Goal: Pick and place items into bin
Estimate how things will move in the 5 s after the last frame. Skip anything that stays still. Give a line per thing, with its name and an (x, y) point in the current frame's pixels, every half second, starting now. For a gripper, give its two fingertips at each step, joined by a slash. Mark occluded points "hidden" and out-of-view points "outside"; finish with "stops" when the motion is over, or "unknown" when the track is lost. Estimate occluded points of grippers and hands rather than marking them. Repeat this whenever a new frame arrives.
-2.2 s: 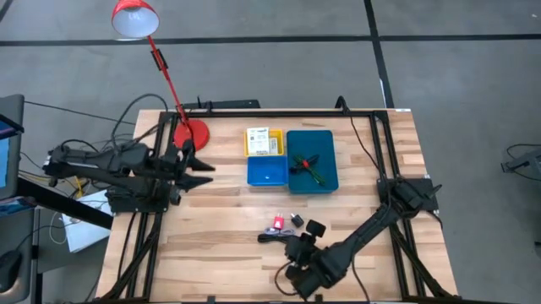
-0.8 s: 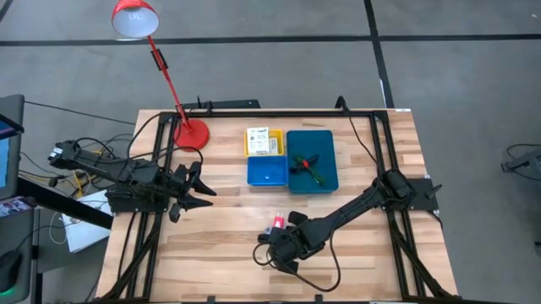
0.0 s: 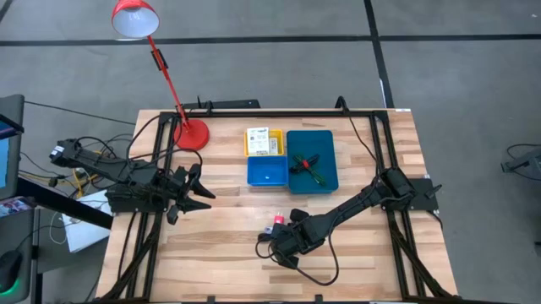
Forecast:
black coiled cable: (278, 239) (278, 240) (277, 241) (277, 241) (275, 250) (282, 217) (288, 182) (293, 178) (299, 174) stops
robot's right gripper: (286, 243)/(287, 237) (285, 245)/(285, 244) (284, 250)/(285, 245) (286, 248)/(286, 247) (283, 252)/(283, 252) (294, 224)/(294, 224) (296, 181)/(296, 181) (310, 167)/(311, 166) (311, 171)/(314, 167) (303, 188)/(308, 181) (281, 223)/(284, 214)

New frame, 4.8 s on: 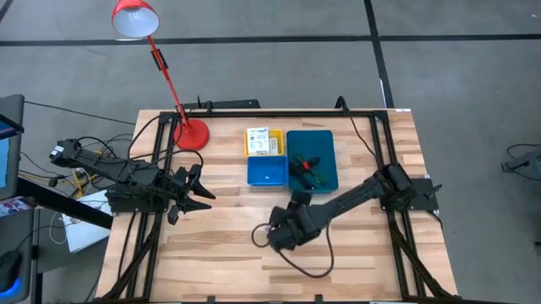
white coiled cable: (279, 231) (279, 231) (279, 231) (279, 231) (279, 231) (279, 231) (279, 231) (282, 220) (289, 194) (293, 175) hidden
robot's right gripper: (285, 217)/(288, 209) (281, 226)/(284, 217) (283, 233)/(287, 224) (286, 239)/(289, 229) (285, 236)/(288, 226) (285, 234)/(288, 224) (284, 234)/(287, 227) (282, 244)/(283, 244) (287, 217)/(288, 216) (301, 175)/(302, 173) (301, 169)/(305, 163)

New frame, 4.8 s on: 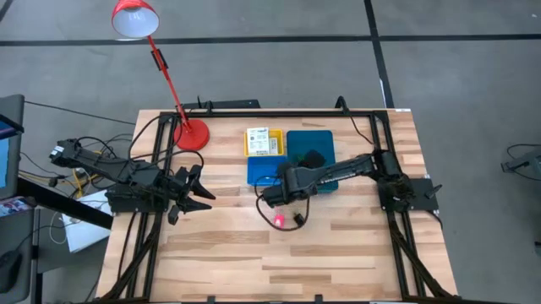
robot's left gripper: (215, 199)/(212, 207) (215, 199)/(212, 207) (216, 199)/(212, 207) (216, 199)/(212, 207) (216, 199)/(212, 207) (215, 200)/(212, 208) (218, 197)/(216, 204) (219, 194)/(217, 202) (219, 177)/(220, 184) (224, 197)/(222, 205) (248, 216)/(244, 224)
robot's right gripper: (301, 170)/(304, 166) (299, 171)/(303, 165) (300, 190)/(303, 184) (266, 234)/(266, 227) (284, 260)/(278, 255) (299, 213)/(297, 204) (324, 207)/(322, 198) (327, 215)/(325, 207) (323, 227)/(321, 219) (325, 228)/(322, 220) (329, 234)/(326, 227)

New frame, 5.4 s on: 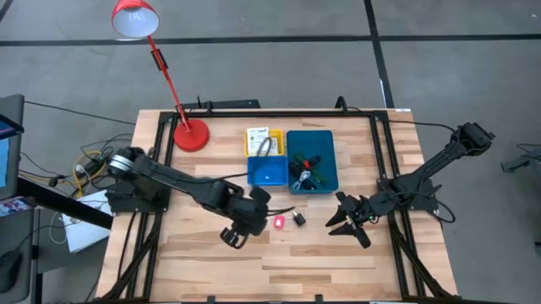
robot's left gripper: (260, 221)/(254, 228) (262, 224)/(255, 228) (274, 230)/(267, 235) (278, 229)/(271, 235) (281, 216)/(273, 226) (284, 202)/(276, 213) (281, 222)/(268, 226) (281, 216)/(269, 219) (281, 219)/(269, 220) (281, 220)/(269, 219) (285, 219)/(274, 218)

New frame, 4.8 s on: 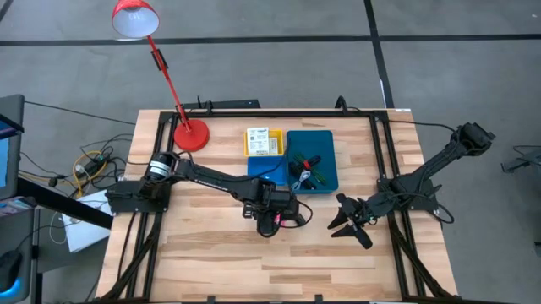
robot's left gripper: (283, 218)/(271, 218) (289, 219)/(277, 219) (292, 220)/(280, 221) (295, 224)/(283, 226) (298, 229)/(286, 231) (293, 226)/(281, 228) (291, 218)/(281, 224) (283, 209)/(276, 218) stops

